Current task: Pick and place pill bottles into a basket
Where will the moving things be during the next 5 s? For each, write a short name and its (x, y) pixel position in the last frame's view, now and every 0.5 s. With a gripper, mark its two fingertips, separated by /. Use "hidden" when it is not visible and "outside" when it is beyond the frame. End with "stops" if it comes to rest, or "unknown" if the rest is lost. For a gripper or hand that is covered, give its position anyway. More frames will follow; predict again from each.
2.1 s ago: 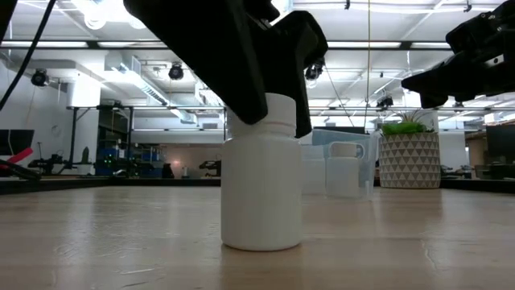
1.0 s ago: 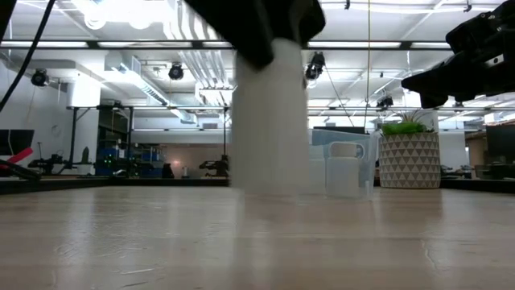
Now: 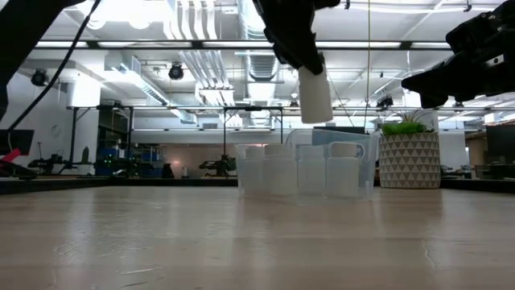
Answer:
white pill bottle: (315, 90) (307, 110) (314, 129) (310, 151) (309, 163) (308, 169) stops
robot's left gripper: (318, 80)/(317, 74) (312, 96)/(311, 91) (318, 113)/(316, 108) (315, 133)/(313, 130) (314, 147)/(312, 144) (314, 151)/(312, 147) (316, 150)/(314, 145) (312, 124)/(310, 117) (302, 40)/(296, 27) (224, 46)/(215, 37) (167, 59)/(158, 53)

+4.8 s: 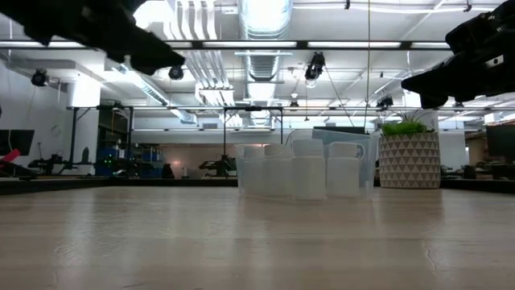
robot's left gripper: (185, 53)/(174, 45) (157, 59)/(148, 54) (144, 77)/(133, 73) (137, 76)/(126, 70) (134, 90)/(123, 85) (132, 93)/(126, 90) (129, 93)/(129, 93) stops

